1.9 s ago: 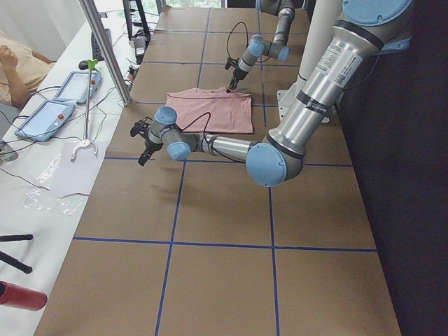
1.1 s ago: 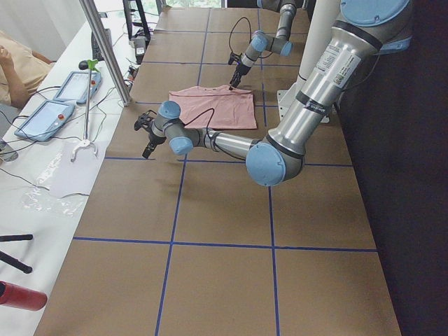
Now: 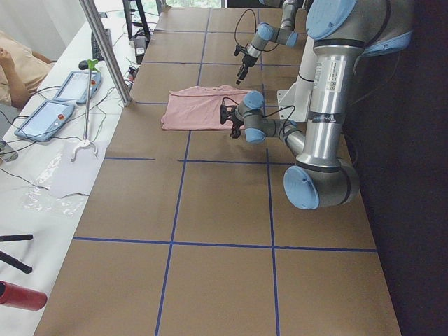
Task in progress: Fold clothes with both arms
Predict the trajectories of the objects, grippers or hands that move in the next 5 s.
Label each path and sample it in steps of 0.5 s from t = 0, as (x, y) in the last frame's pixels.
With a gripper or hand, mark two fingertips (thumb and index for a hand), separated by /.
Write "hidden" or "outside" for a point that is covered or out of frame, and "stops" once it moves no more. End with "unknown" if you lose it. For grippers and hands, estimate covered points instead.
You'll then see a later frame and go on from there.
robot's left gripper: (231, 136)/(231, 120) (248, 131)/(246, 122) (252, 131)/(249, 123) (254, 131)/(252, 123) (257, 129)/(254, 123) (255, 126)/(255, 126) stops
robot's right gripper: (238, 84)/(238, 78) (238, 84)/(238, 77) (238, 84)/(238, 77) (238, 84)/(238, 78) (237, 84)/(238, 78) (237, 84)/(238, 78) (241, 88)/(244, 82) (245, 90)/(248, 86) (246, 94)/(249, 89) (249, 96)/(252, 91) (249, 97)/(252, 92)

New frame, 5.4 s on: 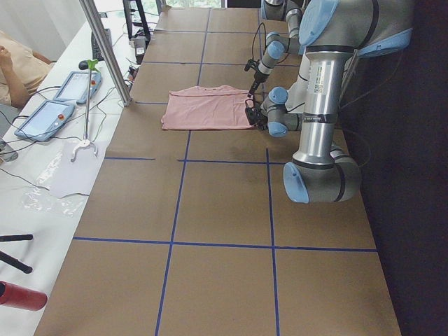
pink shirt: (209, 108) (209, 108) (209, 108) (209, 108) (210, 108) (212, 107) (215, 107) (224, 107) (230, 108) (227, 110) (225, 110)
robot's left gripper: (255, 125)/(255, 125) (255, 125)/(255, 125) (255, 125)/(255, 125) (255, 125)/(255, 125) (255, 125)/(255, 125) (256, 123)/(256, 123) (263, 105)/(263, 104) (273, 83)/(273, 83) (253, 91)/(253, 91) (234, 100)/(234, 100) (221, 113)/(221, 113)
robot's right gripper: (249, 97)/(252, 92) (249, 97)/(252, 92) (249, 98)/(252, 93) (249, 98)/(252, 95) (249, 96)/(249, 95) (249, 94)/(249, 94) (254, 79)/(254, 79) (263, 65)/(263, 65) (249, 70)/(249, 70) (228, 78)/(228, 78) (217, 87)/(217, 87)

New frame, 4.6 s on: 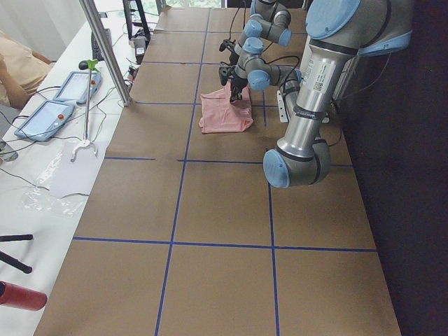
robot's left gripper: (232, 101)/(232, 101) (220, 114)/(219, 114) (214, 121)/(214, 121) (208, 124)/(208, 124) (207, 124)/(207, 123) (206, 125)/(207, 115) (205, 124)/(208, 110) (206, 123)/(208, 110) (206, 123)/(208, 110) (209, 124)/(211, 110) (227, 126)/(229, 113)
robot's right gripper: (226, 79)/(226, 79) (216, 88)/(217, 87) (212, 91)/(212, 91) (208, 93)/(209, 92) (208, 94)/(209, 93) (207, 97)/(211, 89) (212, 99)/(215, 90) (209, 99)/(211, 88) (193, 89)/(196, 77) (191, 83)/(193, 73) (194, 80)/(196, 70)

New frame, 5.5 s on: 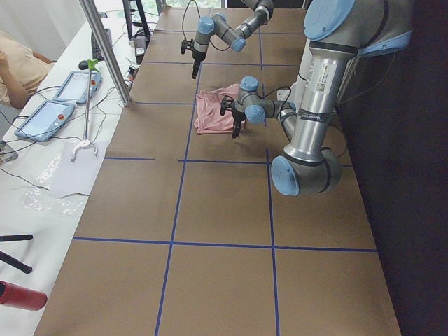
human hand: (3, 55)/(0, 52) (3, 55)/(0, 50) (4, 54)/(1, 48) (9, 52)/(7, 45) (8, 52)/(3, 46) (6, 52)/(1, 48) stops
robot's left gripper: (234, 137)/(235, 125) (226, 144)/(229, 132) (199, 142)/(207, 130) (170, 161)/(185, 149) (171, 210)/(186, 193) (183, 239)/(195, 216) (196, 239)/(205, 215) (202, 243)/(210, 218) (204, 246)/(213, 221) stops
robot's right gripper: (194, 79)/(196, 69) (195, 78)/(197, 68) (197, 62)/(197, 53) (199, 38)/(196, 30) (215, 19)/(213, 13) (225, 12)/(225, 6) stops

